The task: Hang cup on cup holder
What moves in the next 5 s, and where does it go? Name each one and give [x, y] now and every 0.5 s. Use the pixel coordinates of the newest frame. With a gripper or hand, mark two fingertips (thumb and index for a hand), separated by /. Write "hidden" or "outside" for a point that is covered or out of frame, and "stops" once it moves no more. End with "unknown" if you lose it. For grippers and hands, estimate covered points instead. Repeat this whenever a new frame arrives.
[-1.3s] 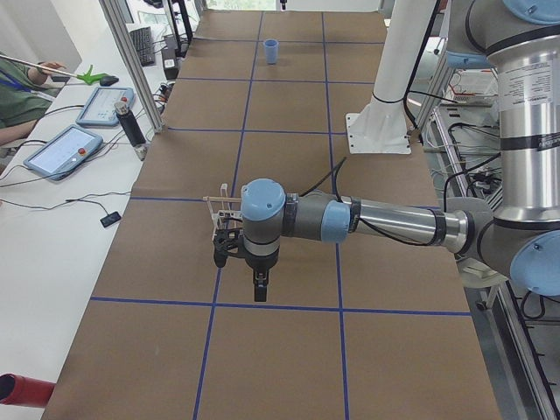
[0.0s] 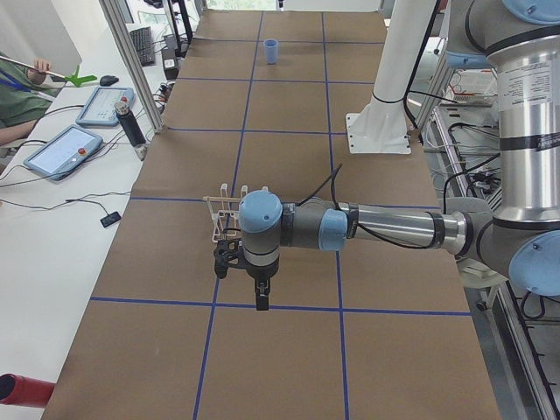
light blue cup: [271, 52] [271, 52] [271, 52] [271, 52] [271, 52] [271, 52] [271, 52] [271, 52] [270, 52] [263, 51] [254, 50]
robot's left gripper: [263, 306]/[263, 275] [262, 305]/[263, 274] [257, 294]/[259, 263] [251, 290]/[255, 259] [252, 296]/[256, 264] [252, 294]/[255, 263] [252, 295]/[256, 264] [253, 296]/[256, 265] [253, 296]/[256, 265] [251, 291]/[254, 260] [236, 265]/[239, 235]
robot's right gripper: [281, 7]/[282, 1] [274, 4]/outside [264, 14]/[261, 6] [267, 26]/[264, 19] [271, 33]/[267, 27] [272, 39]/[268, 33] [273, 43]/[269, 37] [272, 45]/[268, 40] [270, 45]/[270, 44] [265, 44]/[264, 44] [254, 45]/[254, 45]

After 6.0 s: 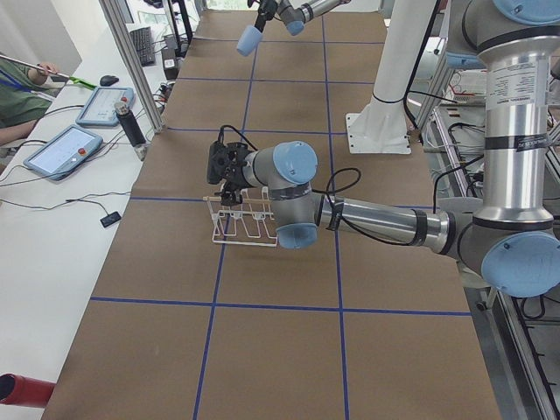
light blue cup: [249, 40] [263, 31] [277, 22] [289, 14] [296, 10] [300, 9] [304, 9] [305, 10] [306, 11] [306, 13] [301, 19]
person's hand: [49, 72]/[59, 71] [55, 71]/[63, 70] [61, 70]/[68, 69] [68, 68]/[76, 66] [70, 67]/[78, 66] [69, 67]/[76, 66] [68, 67]/[75, 66] stops
robot's left gripper: [218, 199]/[222, 167] [226, 147]/[225, 115] [251, 101]/[246, 71] [275, 64]/[272, 36] [285, 47]/[282, 20] [290, 39]/[286, 13] [295, 40]/[291, 13] [302, 36]/[298, 10] [305, 34]/[302, 11] [308, 31]/[305, 13] [309, 32]/[306, 13]
robot's right gripper: [250, 42]/[250, 42] [263, 31]/[263, 32] [278, 26]/[278, 27] [287, 22]/[287, 22] [292, 16]/[292, 17] [297, 19]/[297, 20] [301, 20]/[301, 21] [302, 21]/[302, 22] [302, 21]/[302, 22] [302, 17]/[300, 25] [301, 6]/[294, 29]

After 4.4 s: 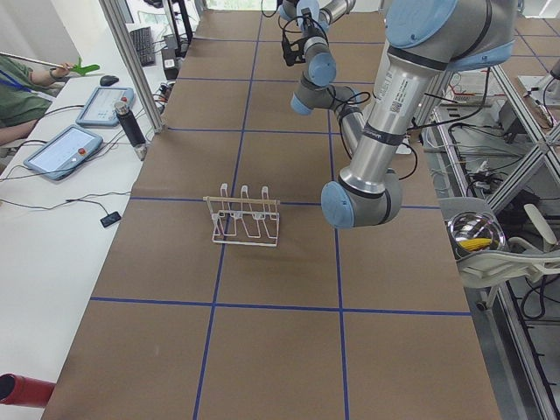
light blue cup: [307, 11] [302, 17] [297, 23] [292, 30] [276, 53] [261, 76] [245, 98] [233, 116] [220, 135] [212, 155] [216, 167]
robot's left gripper: [308, 32]/[304, 13] [309, 32]/[306, 13] [308, 33]/[305, 14] [290, 51]/[288, 32] [272, 70]/[272, 50] [258, 84]/[260, 65] [244, 100]/[248, 83] [230, 118]/[236, 103] [210, 137]/[217, 124] [204, 157]/[213, 145] [209, 166]/[218, 155]
robot's right gripper: [302, 19]/[301, 24] [302, 8]/[296, 29] [287, 2]/[281, 22] outside/[251, 5] outside outside outside outside outside stops

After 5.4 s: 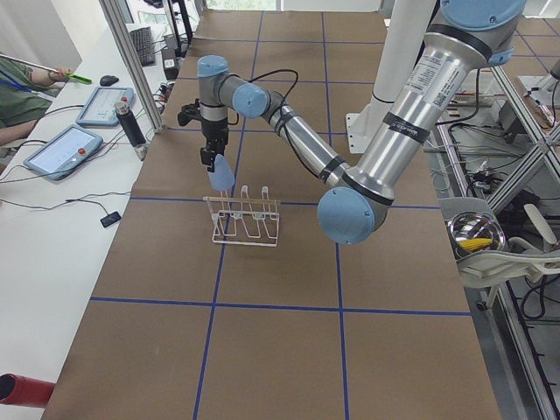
light blue cup: [220, 173] [222, 182] [223, 190] [224, 198] [227, 199] hidden hidden hidden hidden [227, 199] [227, 199]
robot's left gripper: [212, 171]/[221, 160] [213, 177]/[222, 166] [215, 186]/[224, 175] [212, 183]/[224, 168] [200, 181]/[212, 165] [210, 222]/[220, 199] [220, 275]/[226, 246] [239, 305]/[242, 274] [245, 313]/[246, 282] stops
robot's right gripper: outside outside outside outside [264, 0]/outside [270, 5]/outside [275, 4]/outside stops

